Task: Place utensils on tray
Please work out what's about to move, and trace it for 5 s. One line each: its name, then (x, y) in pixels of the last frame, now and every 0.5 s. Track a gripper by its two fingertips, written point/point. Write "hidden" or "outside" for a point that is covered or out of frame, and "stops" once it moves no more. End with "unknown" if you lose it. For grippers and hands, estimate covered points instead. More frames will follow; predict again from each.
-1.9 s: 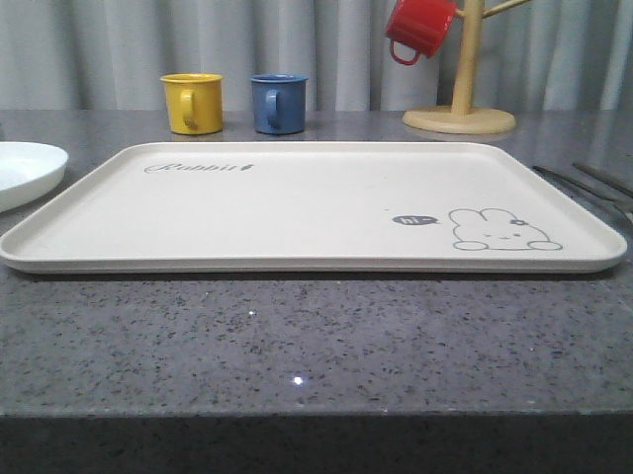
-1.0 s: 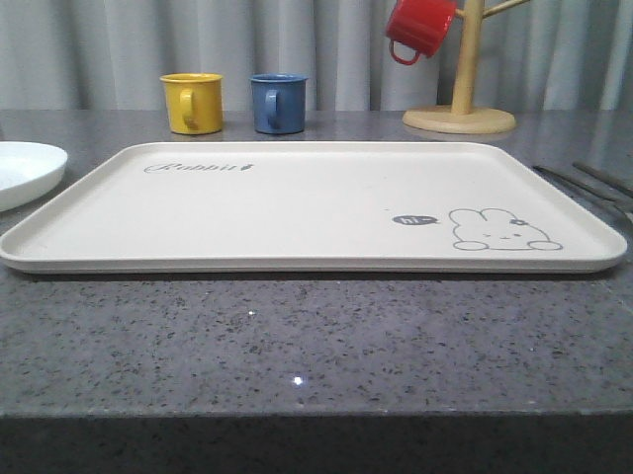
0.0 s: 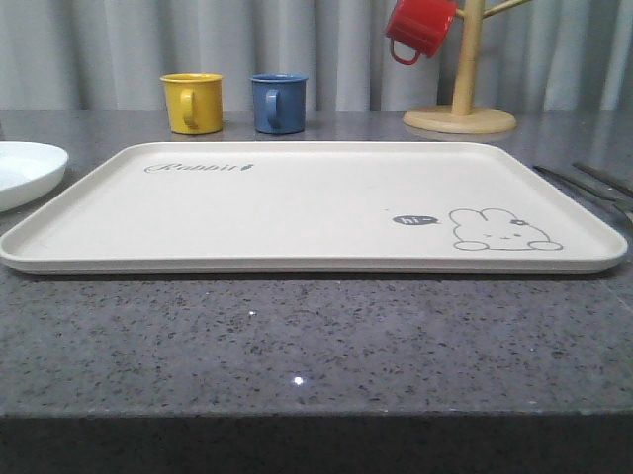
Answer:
white plate: (26, 175) (26, 175) (26, 175) (26, 175) (26, 175) (17, 169) (18, 85) (133, 105) (204, 182) (205, 192) (205, 192)
robot's left gripper: outside outside outside outside outside outside outside (226, 70)/(227, 71) (260, 164)/(273, 177) (219, 35)/(246, 47) outside

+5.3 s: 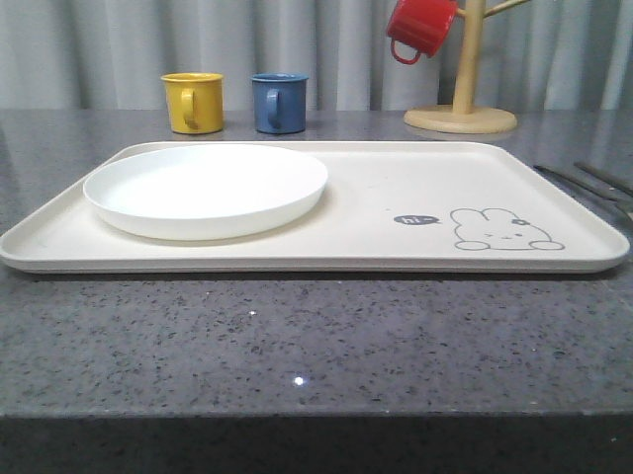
metal fork: (596, 193) (596, 193) (596, 193) (596, 193) (596, 193) (596, 193) (596, 193) (595, 191) (596, 160) (499, 133) (397, 165)
robot's right gripper: outside outside outside outside outside (622, 100)/outside (580, 154)/(630, 153) (580, 192)/(623, 194) (604, 188)/(613, 189) (505, 103)/(514, 104) (381, 150)/(390, 152)

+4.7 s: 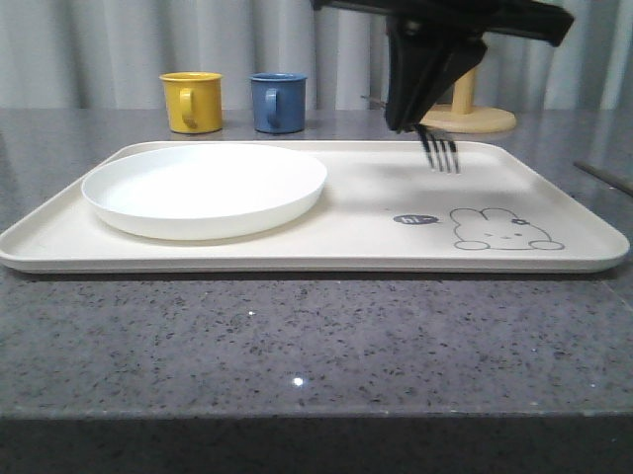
metal fork: (417, 131) (380, 193) (365, 203) stops
pair of metal chopsticks: (610, 181) (610, 181) (610, 181) (610, 181) (610, 181) (610, 178) (609, 125) (506, 139) (456, 194) (450, 203) (450, 203)
robot's right gripper: (409, 110)/(418, 112) (379, 170)/(387, 171) (363, 175)/(396, 182) (454, 57)/(503, 65) outside outside outside (527, 104)/(547, 106) (446, 182)/(464, 184) (445, 169)/(493, 173) outside

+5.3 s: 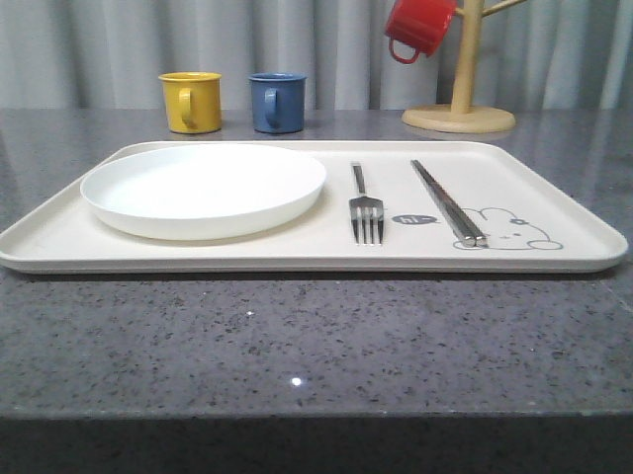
metal spoon: hidden hidden hidden (594, 97) (526, 182) (520, 201) (518, 207) stops
robot's right gripper: outside outside outside (605, 89)/(616, 90) (504, 156)/(513, 158) (500, 184)/(509, 186) (485, 170)/(523, 176) outside outside outside outside

